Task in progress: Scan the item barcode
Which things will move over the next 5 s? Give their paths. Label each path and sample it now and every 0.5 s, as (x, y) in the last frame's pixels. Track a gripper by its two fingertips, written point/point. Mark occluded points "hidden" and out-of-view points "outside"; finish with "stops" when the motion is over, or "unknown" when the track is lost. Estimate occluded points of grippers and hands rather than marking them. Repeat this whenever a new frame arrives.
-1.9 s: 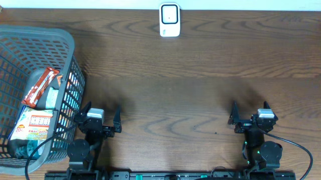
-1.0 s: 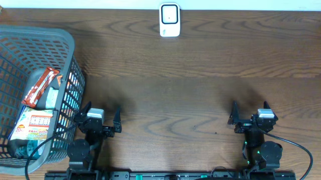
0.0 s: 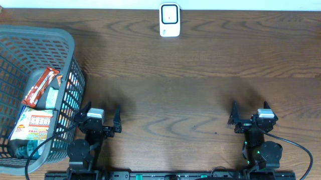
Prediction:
robot's left gripper: (91, 102)/(118, 106) (91, 102)/(118, 106) (91, 102)/(118, 106) (91, 102)/(117, 106) (91, 102)/(117, 106) (92, 105)/(118, 109) (81, 102)/(110, 105) (81, 100)/(111, 103) (96, 96)/(123, 103) (84, 90)/(113, 89) (68, 87)/(98, 80)

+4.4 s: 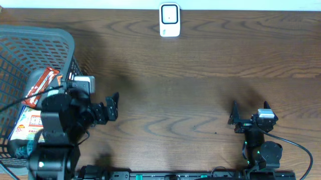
yellow snack bag: (34, 125) (34, 125) (34, 125) (34, 125) (34, 125) (34, 125) (34, 125) (31, 108) (28, 82) (82, 82) (136, 82)
robot's left gripper: (88, 91)/(116, 92) (71, 86)/(102, 81) (39, 86)/(69, 70) (12, 115)/(28, 88) (35, 127)/(47, 103) (50, 125)/(54, 119) (48, 122)/(49, 120) (34, 110)/(35, 108) (30, 81)/(32, 79) (106, 71)/(108, 71) (158, 78)/(160, 79)

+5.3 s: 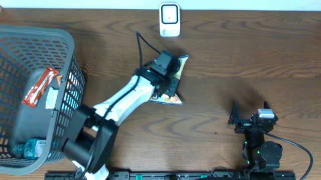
teal mouthwash bottle: (33, 149) (33, 149) (33, 149) (33, 149) hidden hidden hidden hidden hidden hidden (44, 102)
robot's left gripper: (170, 85)/(172, 85) (155, 63)/(180, 70) (37, 76)/(65, 60) (36, 134)/(48, 108) (40, 147)/(48, 122) (34, 148)/(43, 123) (48, 160)/(56, 135) (44, 155)/(52, 131) (44, 146)/(48, 131) (43, 136)/(47, 120) (9, 95)/(16, 80)

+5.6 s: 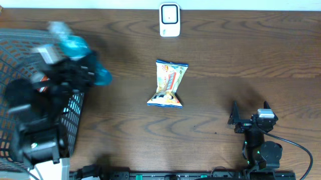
teal mouthwash bottle: (81, 54) (130, 76) (139, 87) stops
pale teal wipes packet: hidden (55, 102) (55, 102) (55, 102) (55, 102) (55, 102) hidden hidden hidden hidden (75, 53)
robot's left gripper: (88, 55)/(102, 54) (127, 74)/(142, 73) (131, 86)/(150, 87) (117, 68)/(143, 68) (70, 64)/(102, 57) (9, 91)/(31, 65) (36, 112)/(49, 88) (55, 116)/(65, 95) (64, 104)/(65, 102) (32, 83)/(33, 81) (83, 51)/(85, 51)

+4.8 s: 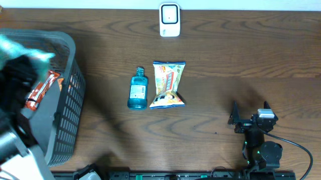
pale teal wipes packet: (23, 56) (140, 54) (195, 75) (197, 91) stops
small orange packet: (65, 84) hidden (65, 84) (65, 84) hidden (65, 84) (65, 84) (65, 84) (63, 82) (63, 68) (89, 50)
robot's left gripper: (30, 58)/(32, 56) (156, 52)/(158, 52) (197, 81)/(199, 81) (193, 81)/(207, 85) (101, 35)/(128, 32) (27, 84)/(47, 65) (47, 92)/(63, 76) (57, 93)/(71, 81) (64, 86)/(64, 86) (32, 73)/(33, 72) (89, 49)/(90, 49)

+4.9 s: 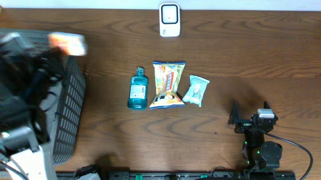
yellow snack bag: (168, 85) (168, 85) (168, 85) (168, 85) (161, 86) stops
pale teal wipes packet: (196, 91) (196, 91) (196, 91) (196, 91) hidden hidden (181, 84) stops
small orange packet: (68, 44) (176, 75) (203, 80) (213, 94) (201, 94) (199, 93) stops
red snack bar: hidden (41, 90) (41, 90) (41, 90) (41, 90) (41, 90) (41, 90) (41, 90) (41, 90) (41, 90) (34, 75)
robot's left gripper: (64, 49)/(65, 48) (168, 72)/(169, 72) (197, 76)/(198, 76) (206, 90)/(206, 90) (181, 83)/(199, 92) (133, 32)/(163, 39) (21, 91)/(36, 65) (31, 107)/(22, 83) (37, 101)/(28, 80) (39, 95)/(39, 94) (11, 78)/(11, 77)

